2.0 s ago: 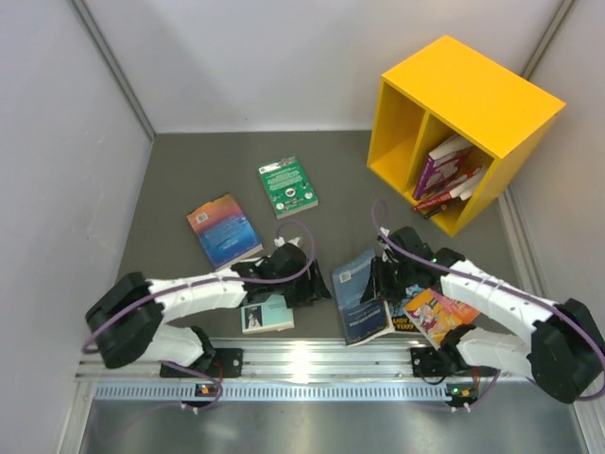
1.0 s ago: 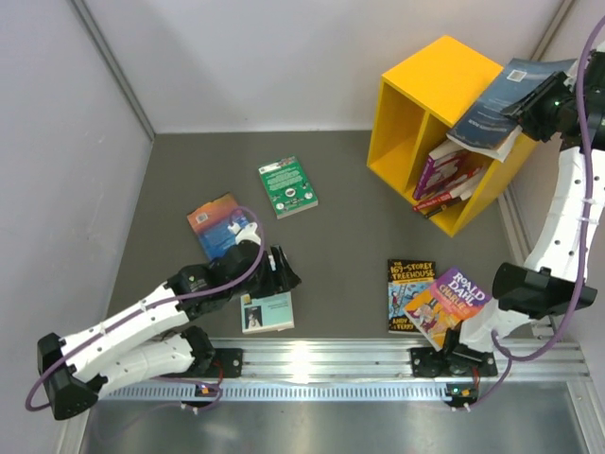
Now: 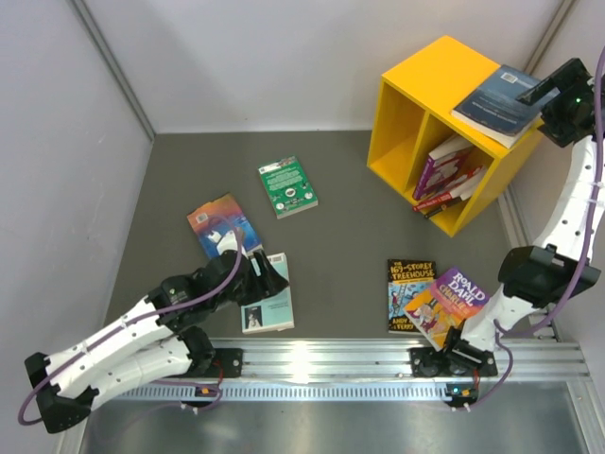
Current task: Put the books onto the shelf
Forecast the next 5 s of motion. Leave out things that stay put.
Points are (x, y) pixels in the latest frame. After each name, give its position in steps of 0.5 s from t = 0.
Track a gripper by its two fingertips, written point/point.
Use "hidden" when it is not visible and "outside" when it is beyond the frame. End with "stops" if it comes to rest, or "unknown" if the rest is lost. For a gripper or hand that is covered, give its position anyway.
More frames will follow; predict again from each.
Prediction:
light teal book: (267, 293) (267, 293) (267, 293) (266, 292) (270, 277) (294, 210) (378, 130) (522, 61) (525, 82) (514, 89) (505, 93)
robot's left gripper: (265, 290)/(286, 283) (238, 294)/(270, 283) (227, 317)/(256, 300) (235, 317)/(260, 297) (242, 305)/(267, 288) (241, 295)/(266, 279) (235, 292)/(262, 277) (240, 297)/(268, 284) stops
robot's right gripper: (518, 100)/(538, 127) (445, 126)/(481, 144) (307, 284)/(333, 285) (280, 295)/(304, 299) (273, 290)/(284, 293) (294, 284)/(299, 284) (384, 94)/(390, 95) (511, 75)/(514, 81) (520, 95)/(521, 101) (516, 84)/(524, 113) (522, 80)/(533, 110)

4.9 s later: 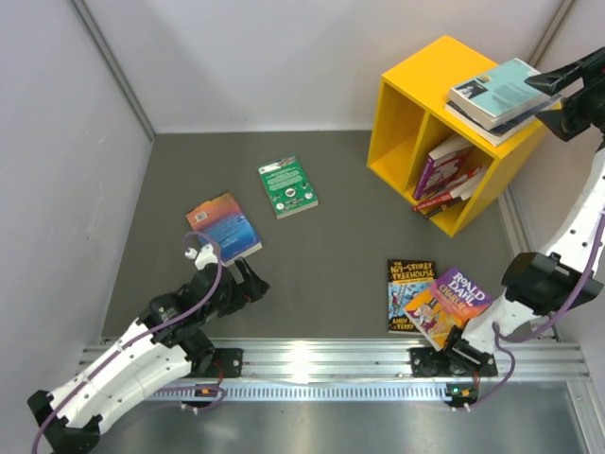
blue and orange book: (224, 232) (224, 232) (224, 232) (224, 232) (224, 232) (233, 241) (256, 263) (285, 290) (285, 290) (286, 289) (290, 281)
robot's left gripper: (240, 299)/(267, 286) (257, 286)/(287, 277) (195, 234)/(225, 217) (174, 223)/(199, 204) (181, 222)/(203, 203) (186, 220)/(205, 201) (235, 246)/(257, 229) (237, 263)/(262, 242) (240, 315)/(264, 293) (257, 306)/(283, 289) (254, 285)/(280, 265)
robot's right gripper: (526, 81)/(535, 112) (389, 211)/(415, 224) (371, 250)/(399, 260) (378, 275)/(407, 284) (379, 277)/(410, 285) (378, 278)/(409, 284) (364, 273)/(392, 279) (321, 282)/(342, 290) (295, 296)/(315, 304) (301, 301)/(307, 303) (306, 290)/(310, 290)

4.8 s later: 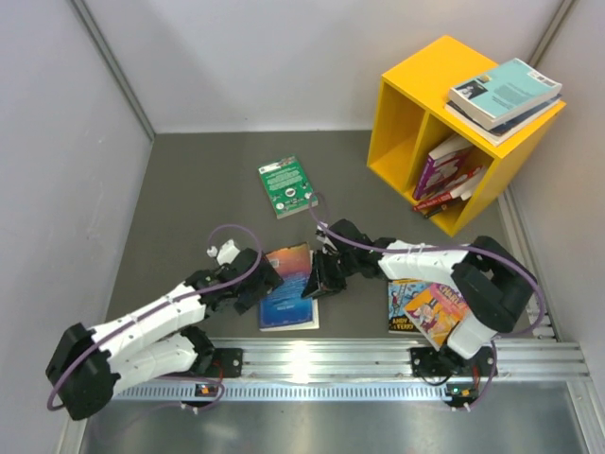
blue and orange book: (288, 288) (292, 268) (298, 259) (304, 251) (311, 232) (320, 193) (329, 154) (328, 143) (328, 136) (329, 126) (329, 131)
robot's left gripper: (256, 300)/(281, 281) (252, 287)/(275, 269) (273, 276)/(290, 261) (282, 259)/(288, 255) (292, 233)/(298, 230) (303, 188)/(308, 184) (308, 149)/(313, 143) (311, 136)/(315, 131) (315, 121)/(318, 115) (313, 114)/(316, 108) (308, 129)/(312, 122)
robot's right gripper: (304, 297)/(308, 297) (308, 274)/(311, 274) (310, 265)/(313, 266) (309, 264)/(324, 273) (309, 250)/(320, 261) (317, 214)/(314, 229) (333, 198)/(318, 214) (332, 174)/(312, 193) (336, 172)/(314, 191) (336, 161)/(313, 179) (339, 156)/(333, 160)

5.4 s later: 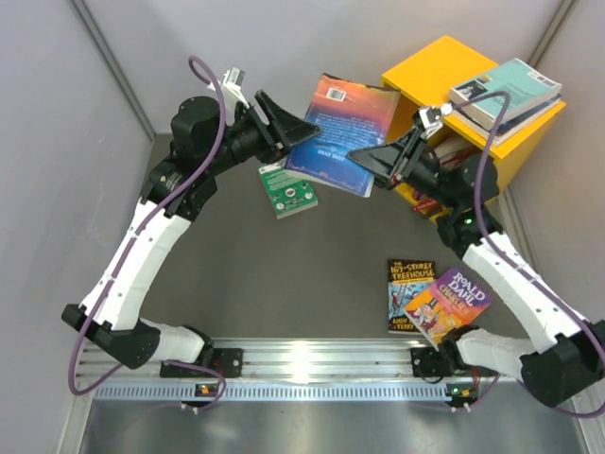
blue and orange book: (341, 134) (453, 65) (504, 59) (508, 77) (507, 85) (510, 91) (515, 95) stops
robot's left gripper: (307, 139)/(319, 128) (276, 148)/(298, 135) (260, 179)/(282, 168) (261, 189)/(282, 179) (260, 191)/(281, 180) (261, 191)/(282, 181) (263, 192)/(284, 182) (271, 195)/(292, 185) (281, 215)/(300, 205) (290, 238)/(310, 229) (282, 244)/(302, 236)
robot's right gripper: (349, 152)/(347, 155) (430, 86)/(430, 91) (504, 61)/(503, 69) (496, 82)/(495, 90) (508, 74)/(505, 102) (508, 85)/(514, 120) (510, 109)/(526, 142) (523, 120)/(545, 156) (435, 252)/(456, 282) (446, 280)/(472, 307) (485, 280)/(498, 313)

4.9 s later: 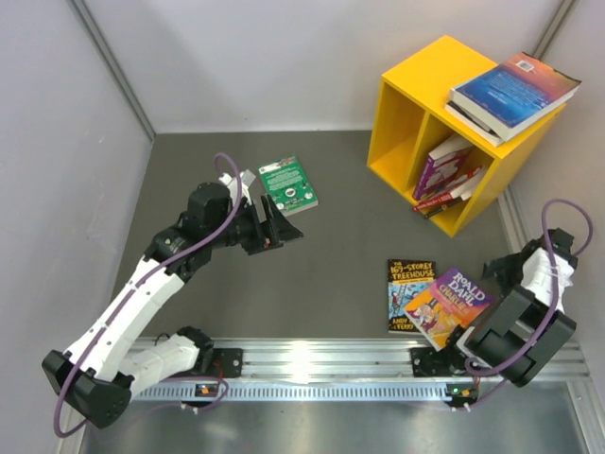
purple and orange Roald Dahl book: (448, 306) (414, 311) (379, 316) (365, 318) (365, 318) (365, 318) (369, 306) (363, 308) (361, 298) (365, 275) (428, 128)
black Treehouse book: (412, 296) (389, 304) (365, 312) (355, 316) (355, 316) (355, 316) (358, 307) (353, 305) (348, 305) (344, 305) (343, 305)
robot's left gripper: (283, 243)/(303, 235) (279, 247)/(300, 239) (279, 257)/(300, 248) (274, 287)/(295, 279) (293, 330)/(316, 326) (315, 326)/(339, 325) (320, 292)/(341, 289) (311, 259)/(329, 255) (300, 272)/(319, 268) (296, 272)/(315, 268) (282, 258)/(302, 253)
robot's right gripper: (484, 281)/(498, 313) (453, 270)/(466, 301) (357, 258)/(372, 286) (355, 222)/(379, 244) (368, 275)/(399, 286) (356, 312)/(387, 315) (365, 305)/(399, 302) (367, 308)/(400, 306) (360, 320)/(371, 321) (375, 295)/(380, 295) (396, 128)/(400, 130)

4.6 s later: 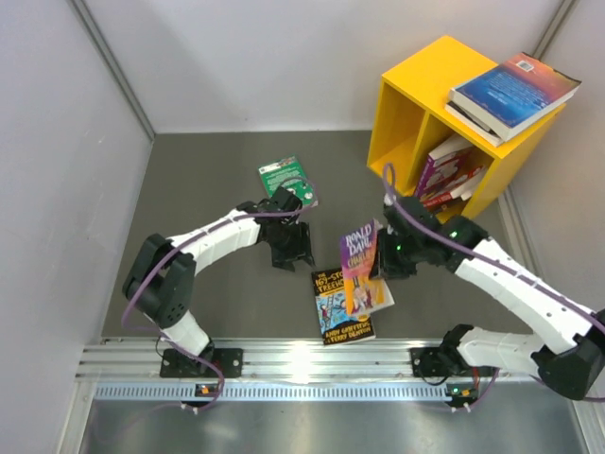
purple and orange Roald Dahl book: (366, 269) (451, 75) (539, 51) (537, 70) (523, 79) stops
black Treehouse book: (343, 305) (343, 305) (343, 305) (343, 305) (343, 305) (343, 305) (343, 305) (343, 305) (345, 302) (347, 276) (341, 219)
robot's left gripper: (294, 269)/(313, 265) (280, 260)/(299, 255) (274, 269)/(293, 263) (276, 268)/(294, 262) (280, 266)/(299, 260) (285, 264)/(303, 258) (290, 265)/(309, 259) (306, 309)/(327, 303) (318, 309)/(336, 299) (315, 297)/(333, 287) (299, 247)/(319, 235)
robot's right gripper: (372, 277)/(377, 277) (449, 94)/(453, 97) (540, 62)/(540, 68) (535, 81)/(535, 86) (532, 75)/(531, 99) (533, 89)/(541, 126) (422, 188)/(444, 205) (358, 293)/(387, 302) (342, 304)/(365, 316) (352, 289)/(356, 291) (335, 218)/(339, 220)

